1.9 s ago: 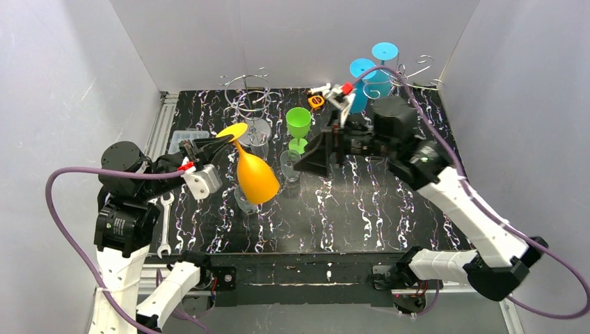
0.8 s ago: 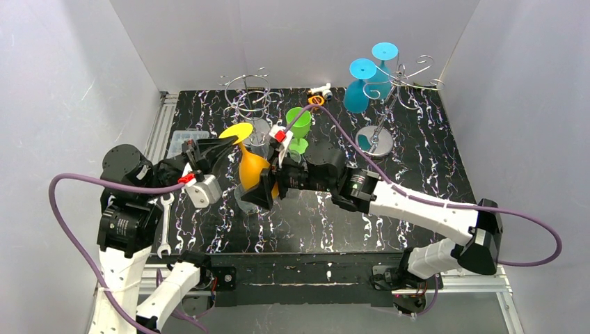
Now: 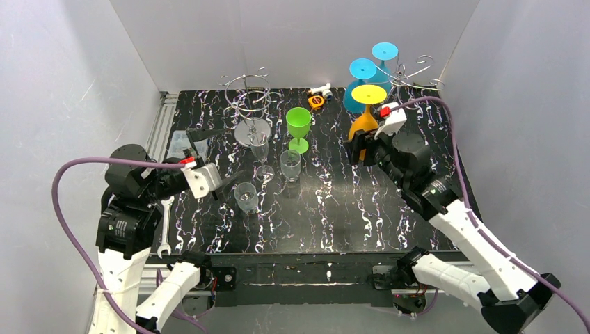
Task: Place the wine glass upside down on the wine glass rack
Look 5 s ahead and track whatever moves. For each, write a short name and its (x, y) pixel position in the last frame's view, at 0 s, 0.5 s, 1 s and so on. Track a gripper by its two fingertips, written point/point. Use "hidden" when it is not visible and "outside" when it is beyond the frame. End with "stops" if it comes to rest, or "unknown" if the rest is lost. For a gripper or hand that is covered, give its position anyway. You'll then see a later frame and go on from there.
orange wine glass: (364, 125) (377, 127) (377, 119) (376, 112) (376, 107) (377, 108) (379, 111) (383, 118) (327, 140) (286, 161) (268, 172)
robot's left gripper: (227, 131)/(245, 167) (229, 136)/(247, 171) (229, 140)/(246, 175) (229, 142)/(245, 178) (229, 144)/(245, 179) (229, 144)/(245, 179) (230, 144)/(245, 179) (235, 141)/(249, 178) (260, 113)/(269, 147) (254, 131)/(259, 149) (253, 138)/(253, 138)
robot's right gripper: (345, 143)/(368, 136) (362, 150)/(385, 146) (362, 136)/(383, 135) (357, 128)/(377, 128) (356, 122)/(376, 121) (360, 123)/(381, 124) (359, 125)/(381, 126) (357, 137)/(380, 134) (286, 183)/(304, 167) (260, 195)/(278, 179) (254, 197)/(272, 181)

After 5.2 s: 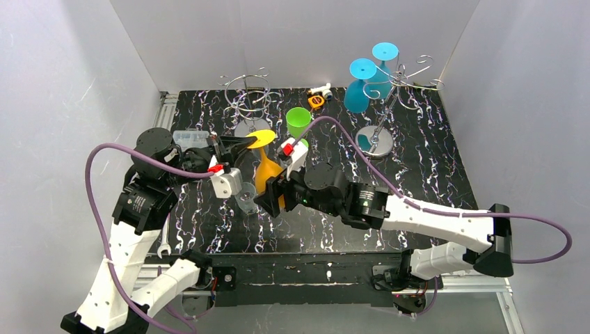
orange wine glass: (268, 173) (267, 177) (301, 164) (334, 149) (359, 136) (377, 124) (378, 117) (375, 112) (369, 109) (368, 113) (368, 117)
robot's left gripper: (254, 138)/(254, 138) (251, 140)/(251, 140) (251, 142)/(251, 142) (243, 126)/(255, 160) (241, 131)/(254, 167) (241, 135)/(253, 170) (240, 138)/(251, 172) (241, 143)/(251, 176) stops
robot's right gripper: (256, 197)/(274, 182) (267, 192)/(287, 173) (258, 195)/(278, 175) (276, 184)/(295, 168) (347, 156)/(374, 151) (369, 136)/(394, 136) (365, 131)/(389, 131) (364, 126)/(387, 127) (359, 122)/(382, 122) (354, 120)/(376, 120) (354, 124)/(376, 122)

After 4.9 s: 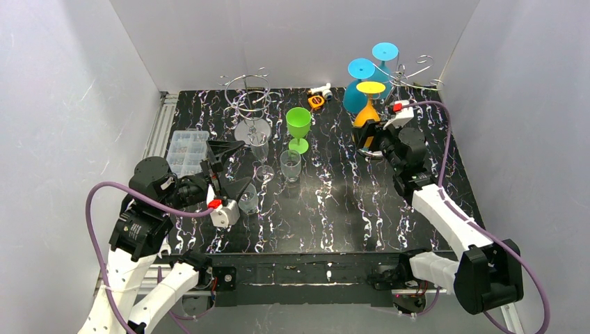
orange wine glass: (368, 116) (369, 118) (367, 114) (368, 113) (368, 113) (366, 114) (363, 115) (357, 113) (350, 111) stops
light blue wine glass: (381, 73) (379, 74) (377, 74) (377, 74) (377, 74) (377, 74) (378, 74) (381, 76) (383, 77) (394, 81) (393, 81)
chrome wine glass rack: (390, 106) (389, 106) (388, 106) (388, 106) (388, 106) (388, 106) (387, 107) (386, 110) (384, 112) stops
robot's left gripper: (242, 143)/(251, 176) (242, 143)/(251, 176) (242, 143)/(251, 176) (242, 145)/(251, 178) (241, 149)/(250, 182) (241, 150)/(250, 184) (241, 152)/(249, 185) (240, 152)/(248, 186) stops
robot's right gripper: (354, 127)/(376, 125) (357, 130)/(380, 128) (360, 132)/(386, 133) (390, 93)/(422, 99) (414, 55)/(444, 62) (429, 70)/(458, 77) (440, 73)/(462, 85) (433, 75)/(444, 83) (432, 83)/(436, 88) (409, 90)/(423, 103) (413, 85)/(433, 102)

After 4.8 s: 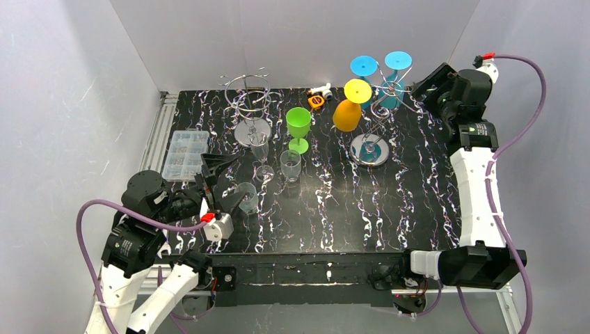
light blue wine glass: (394, 81) (393, 81) (392, 81) (391, 81) (391, 81) (398, 86) (403, 92) stops
robot's left gripper: (237, 156)/(246, 190) (237, 157)/(246, 190) (237, 157)/(246, 190) (237, 157)/(246, 190) (237, 157)/(245, 190) (236, 157)/(245, 190) (234, 158)/(243, 191) (232, 161)/(243, 194) (237, 134)/(257, 151) (252, 129)/(257, 131) (244, 130)/(258, 134)
robot's right gripper: (417, 85)/(436, 102) (419, 80)/(429, 93) (418, 81)/(424, 90) (416, 78)/(421, 87) (414, 81)/(414, 81) (417, 89)/(417, 89) (415, 95)/(415, 95) (427, 92)/(432, 116) (433, 105)/(447, 130) (417, 127)/(438, 144) (409, 130)/(432, 145)

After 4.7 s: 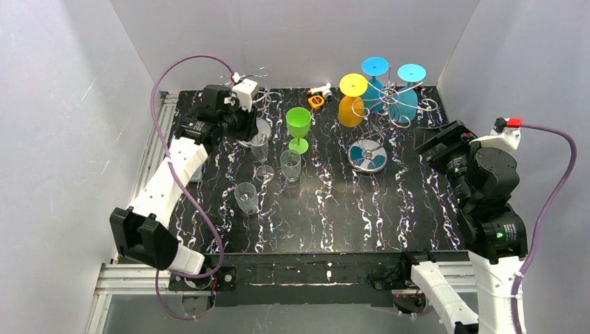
clear champagne flute: (261, 153) (261, 153) (261, 153) (254, 149) (239, 138) (223, 127) (210, 113) (204, 95) (205, 108) (214, 116) (239, 119)
robot's left gripper: (250, 129)/(255, 130) (245, 131)/(259, 135) (247, 132)/(257, 135) (253, 137)/(255, 138) (244, 131)/(244, 131) (195, 133)/(196, 133) (189, 120)/(189, 120) (193, 116)/(193, 116) (198, 142)/(199, 142) (196, 148)/(200, 150) (158, 132)/(193, 161)
robot's right gripper: (417, 128)/(438, 144) (409, 130)/(432, 145) (402, 132)/(424, 145) (398, 129)/(420, 142) (391, 127)/(413, 140) (379, 113)/(394, 127) (315, 77)/(324, 92) (235, 111)/(241, 115) (202, 122)/(204, 124) (201, 126)/(201, 128) (303, 109)/(315, 107)

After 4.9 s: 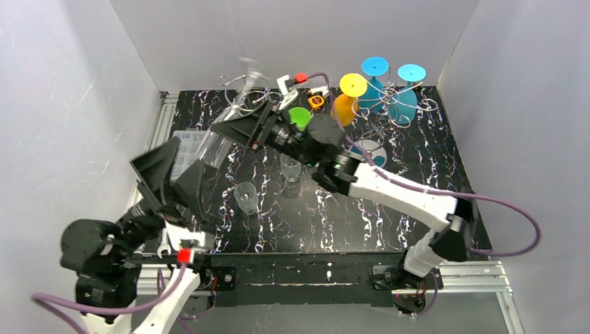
clear champagne flute: (228, 118) (290, 126) (352, 133) (328, 147) (302, 158) (285, 164) (282, 166) (282, 164) (288, 160) (319, 146) (364, 138)
robot's left gripper: (173, 135)/(200, 156) (168, 141)/(200, 172) (196, 164)/(222, 196) (218, 139)/(239, 170) (259, 127)/(267, 162) (262, 134)/(266, 158) (264, 135)/(264, 135) (260, 132)/(260, 132) (257, 126)/(261, 136) (248, 131)/(259, 164) (240, 137)/(252, 169)
robot's right gripper: (215, 123)/(221, 124) (330, 125)/(345, 121) (342, 144)/(361, 139) (324, 164)/(339, 154) (290, 191)/(298, 178) (280, 190)/(287, 178) (274, 194)/(282, 181) (276, 196)/(290, 176) (283, 192)/(292, 178) (341, 167)/(357, 161) (354, 155)/(371, 151)

